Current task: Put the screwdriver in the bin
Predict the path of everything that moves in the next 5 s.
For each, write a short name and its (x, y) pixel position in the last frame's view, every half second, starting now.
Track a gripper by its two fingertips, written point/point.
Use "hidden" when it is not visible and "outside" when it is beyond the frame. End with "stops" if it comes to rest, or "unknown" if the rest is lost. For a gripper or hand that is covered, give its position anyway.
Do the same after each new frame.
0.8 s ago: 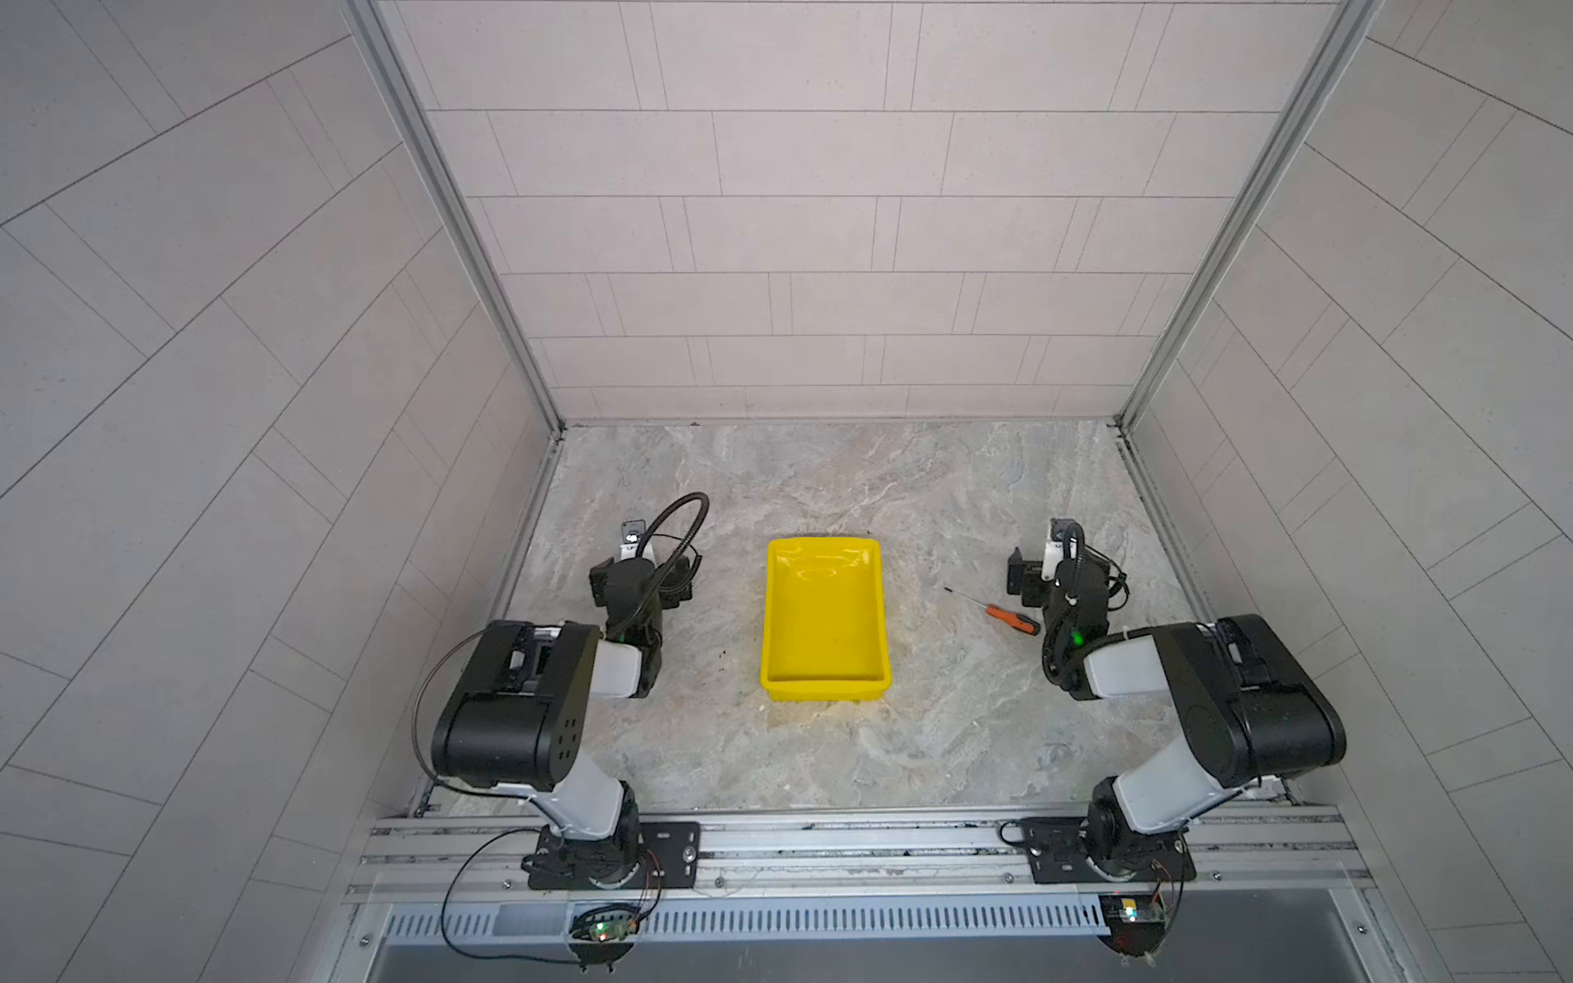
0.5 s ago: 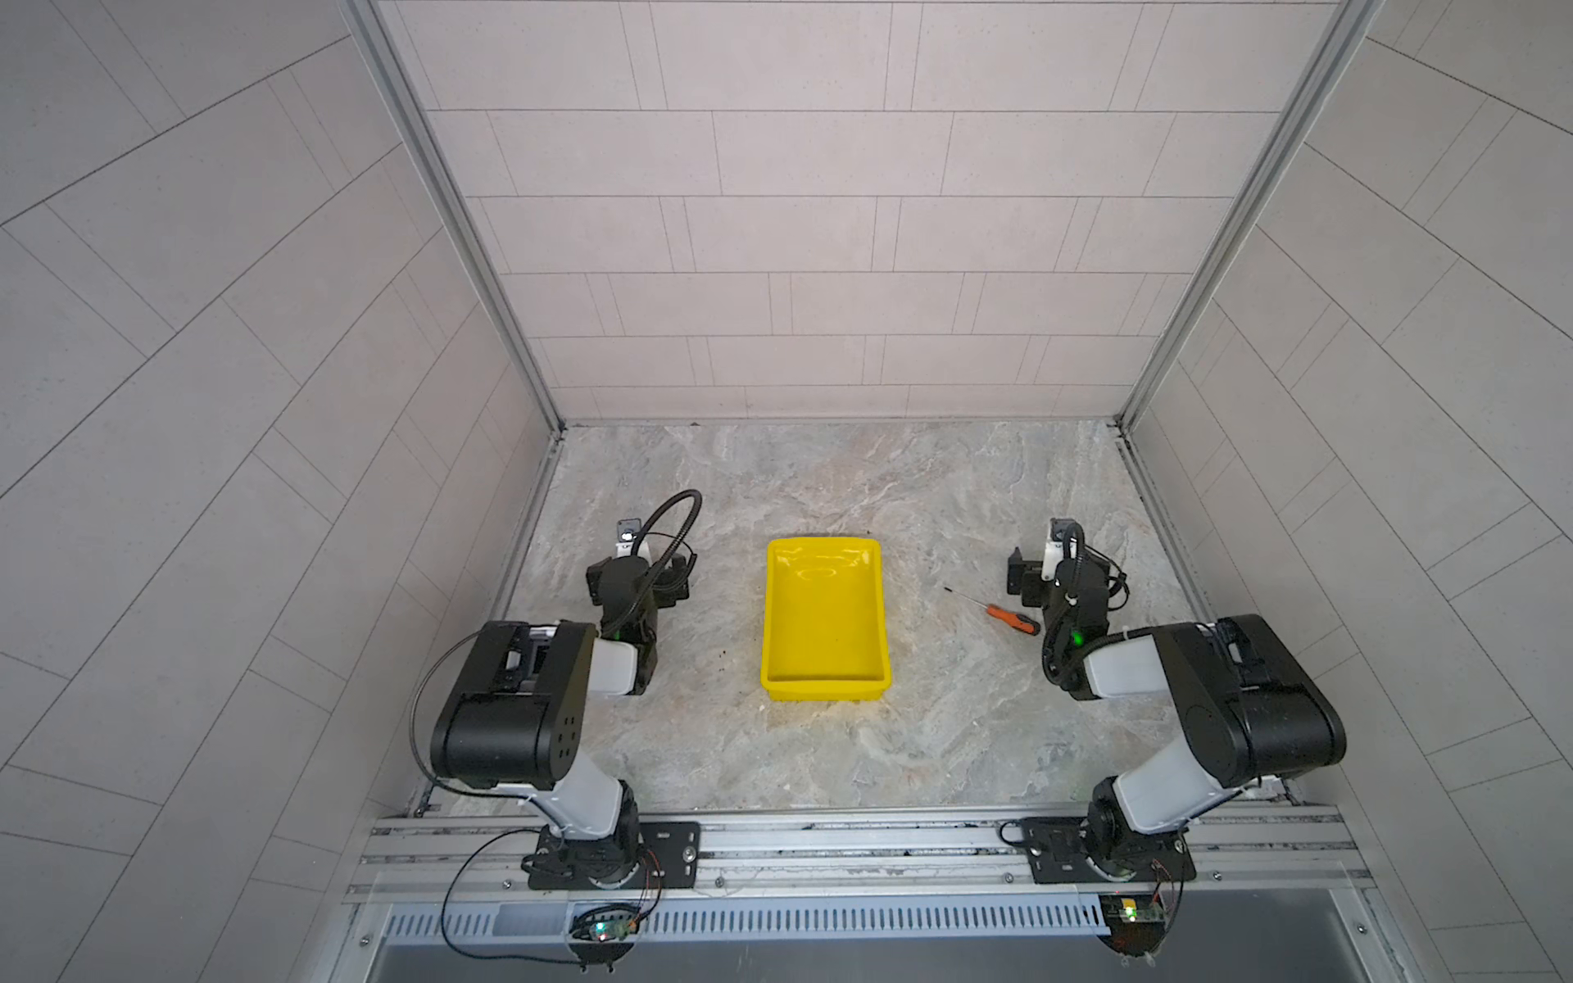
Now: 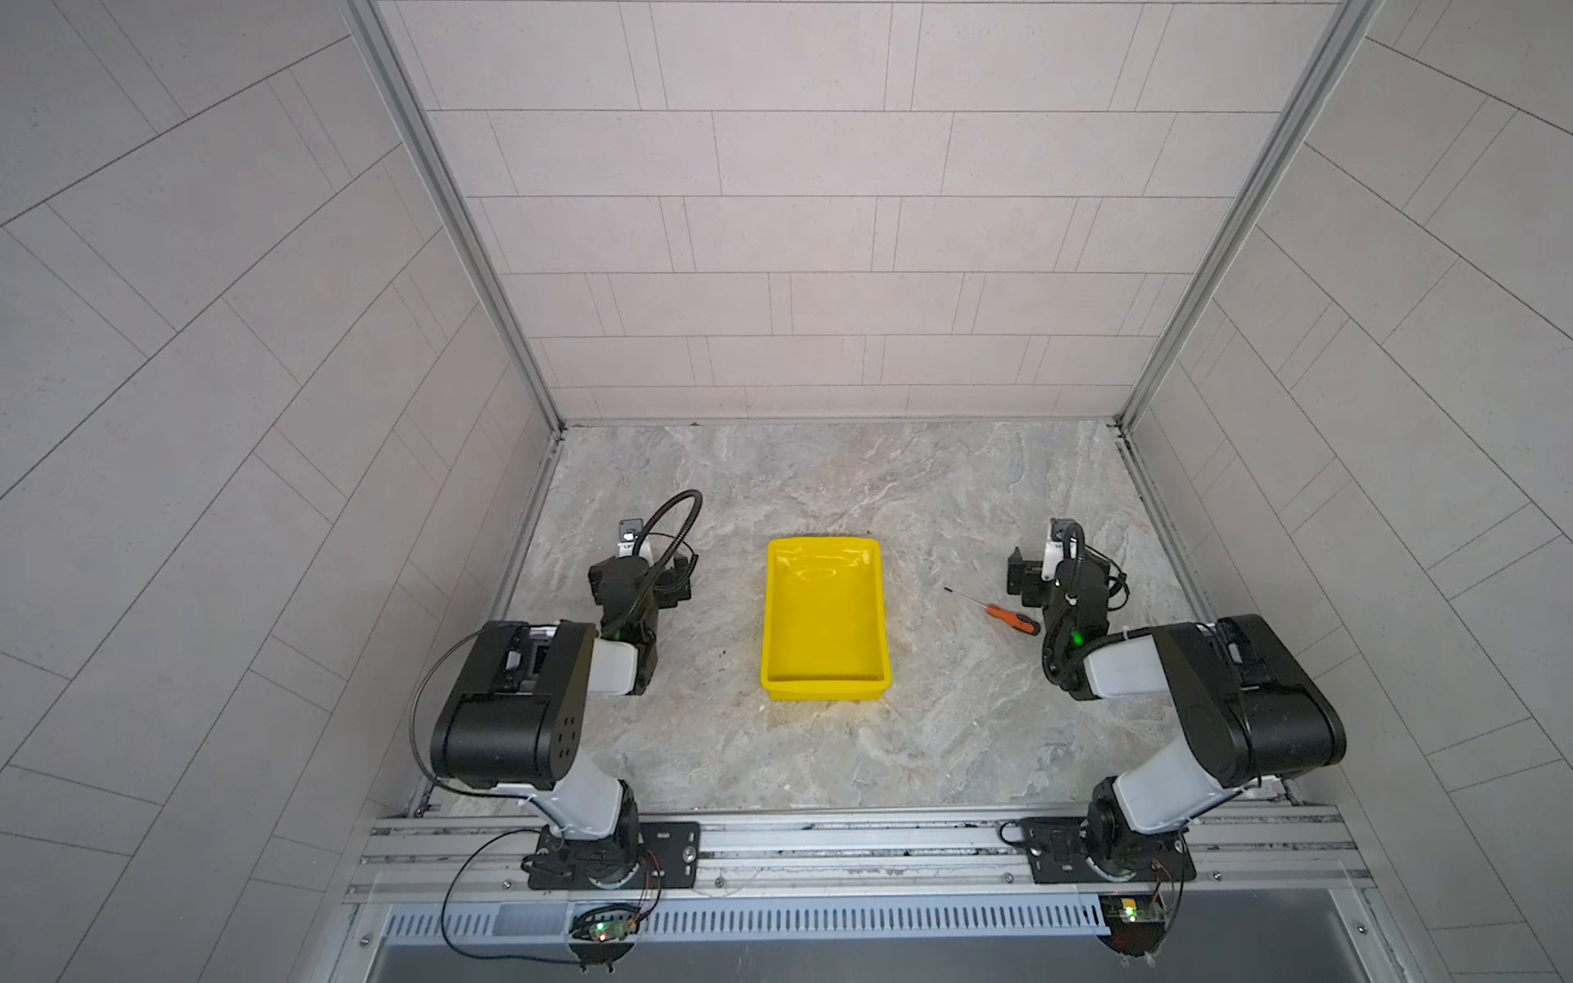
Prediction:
left gripper: (605, 560)/(688, 548) (609, 558)/(692, 550) (623, 543)/(704, 539) (655, 566)/(723, 568) (652, 599)/(710, 599) (611, 615)/(670, 611) (598, 623)/(655, 616) stops
right gripper: (1015, 548)/(1094, 550) (1015, 548)/(1094, 550) (1048, 543)/(1122, 554) (1065, 585)/(1128, 598) (1034, 632)/(1088, 633) (1010, 628)/(1056, 628) (974, 601)/(1020, 599) (976, 617)/(1020, 612) (990, 613)/(1014, 610) (1007, 635)/(1026, 633) (987, 638)/(1007, 637)

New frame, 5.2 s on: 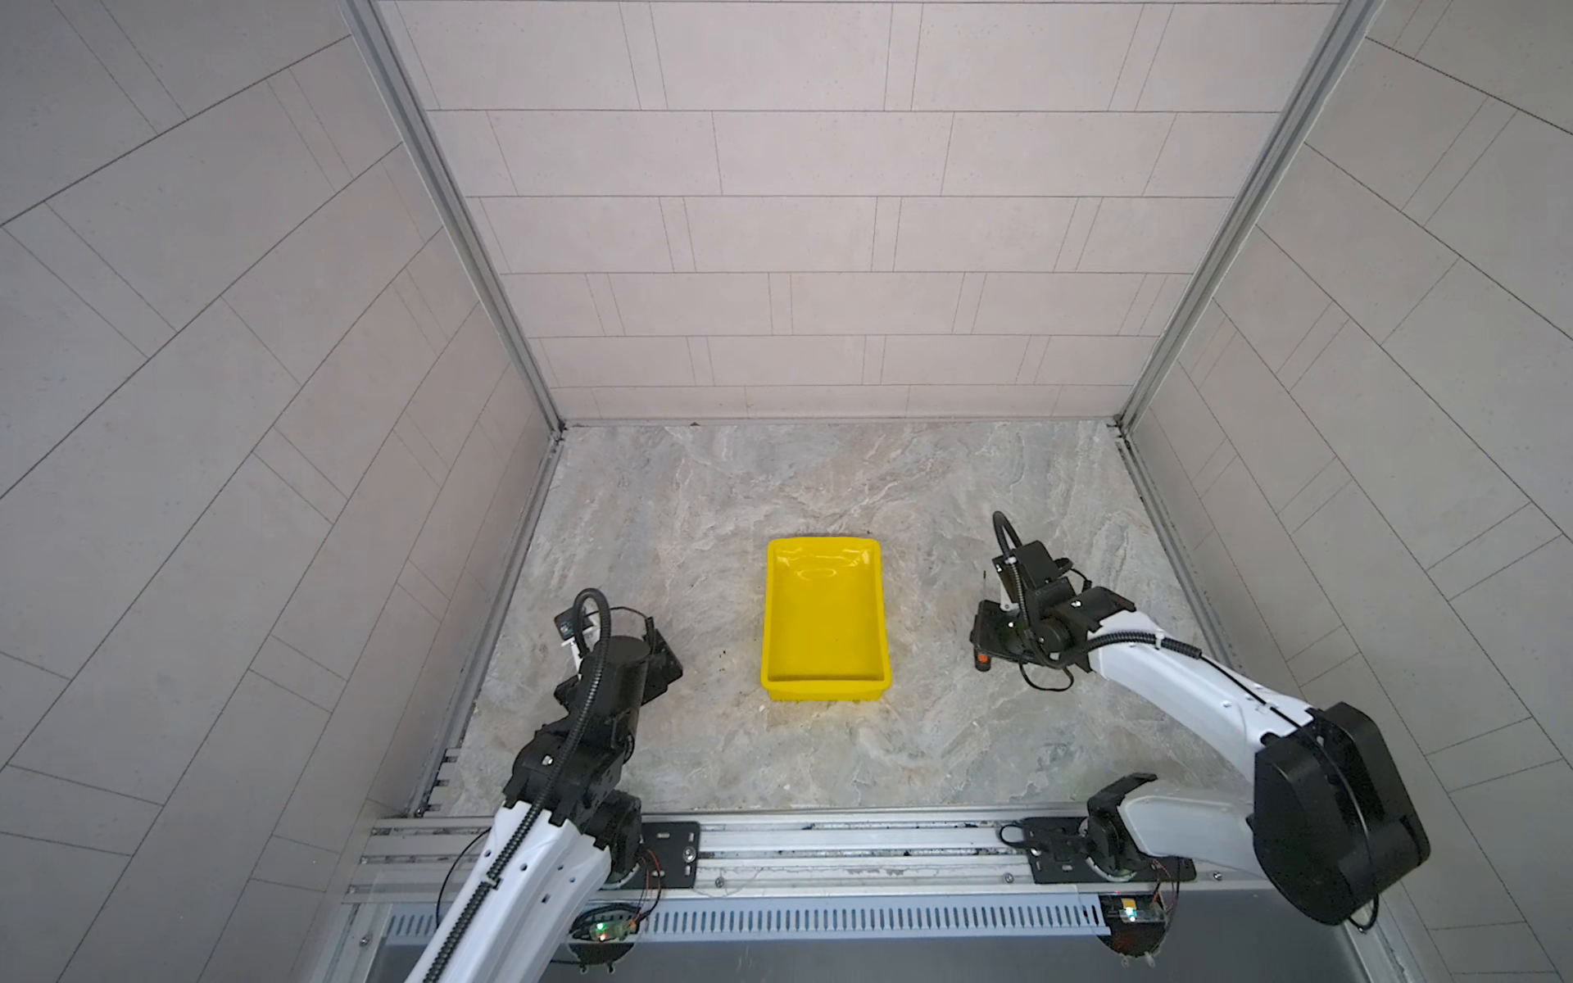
orange-handled screwdriver: (983, 624) (864, 610) (810, 625) (792, 636) (777, 636) stops
left gripper: (595, 624)/(651, 619) (592, 627)/(649, 622) (592, 627)/(649, 622) (592, 627)/(649, 622) (593, 626)/(649, 621) (595, 624)/(651, 619) (595, 624)/(651, 619) (595, 624)/(651, 619) (597, 608)/(664, 600) (596, 584)/(674, 574) (595, 560)/(685, 547)
right gripper: (973, 636)/(993, 636) (854, 625)/(871, 627) (803, 636)/(821, 639) (800, 632)/(830, 644) (855, 607)/(894, 613) (1009, 579)/(1079, 582) (1015, 575)/(1094, 571) (1022, 550)/(1098, 554) stops

